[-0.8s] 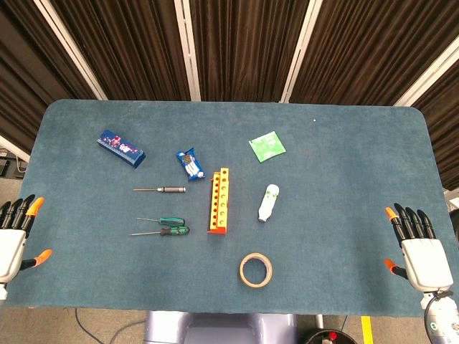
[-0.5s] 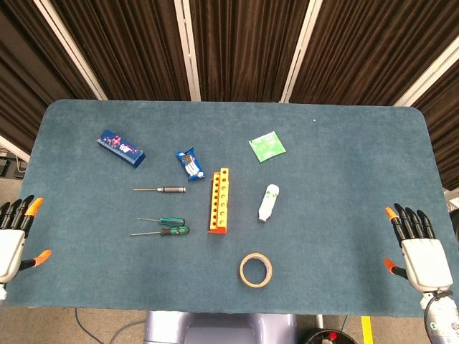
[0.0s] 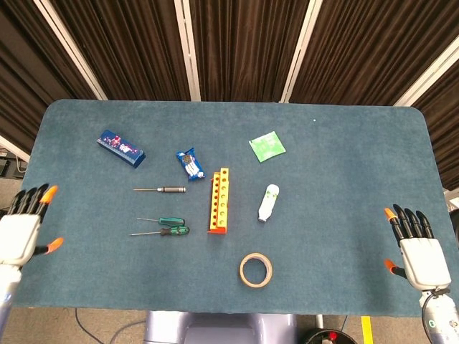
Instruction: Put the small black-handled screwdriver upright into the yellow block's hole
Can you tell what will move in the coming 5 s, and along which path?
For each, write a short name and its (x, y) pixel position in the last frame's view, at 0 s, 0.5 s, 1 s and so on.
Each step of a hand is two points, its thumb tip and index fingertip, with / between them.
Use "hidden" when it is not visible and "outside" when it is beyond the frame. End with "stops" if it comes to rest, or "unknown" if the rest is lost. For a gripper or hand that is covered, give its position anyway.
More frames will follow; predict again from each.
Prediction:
small black-handled screwdriver: (164, 189) (164, 189) (164, 189) (164, 189) (164, 191) (168, 189) (193, 172) (219, 161) (228, 167) (230, 173) (231, 180)
left robot hand: (62, 240)/(56, 187) (113, 201)/(113, 162) (151, 196)/(153, 172) (170, 193)/(171, 178) (175, 194)/(175, 184) (182, 192)/(182, 185) (203, 172)/(201, 163) (224, 165)/(220, 154) (233, 172)/(229, 161) (235, 178)/(231, 167) (236, 185)/(232, 174)

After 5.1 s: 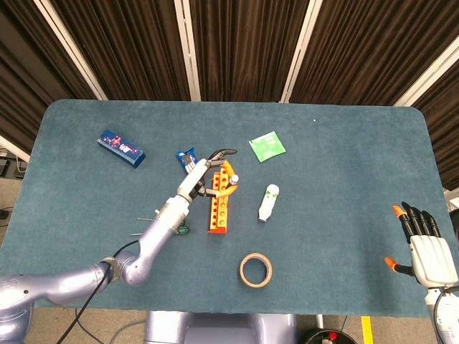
small black-handled screwdriver: (232, 181) (227, 186) (227, 187) (225, 188) (227, 187) (227, 188) (224, 190) (224, 192) stops
left robot hand: (236, 186)/(232, 176) (231, 191)/(227, 180) (230, 192)/(227, 182) (228, 193)/(225, 182) (230, 192)/(226, 182) (231, 193)/(227, 183) (228, 195)/(223, 184) (224, 201)/(225, 180) (209, 198)/(212, 162) (156, 210)/(159, 162) (93, 231)/(95, 181)

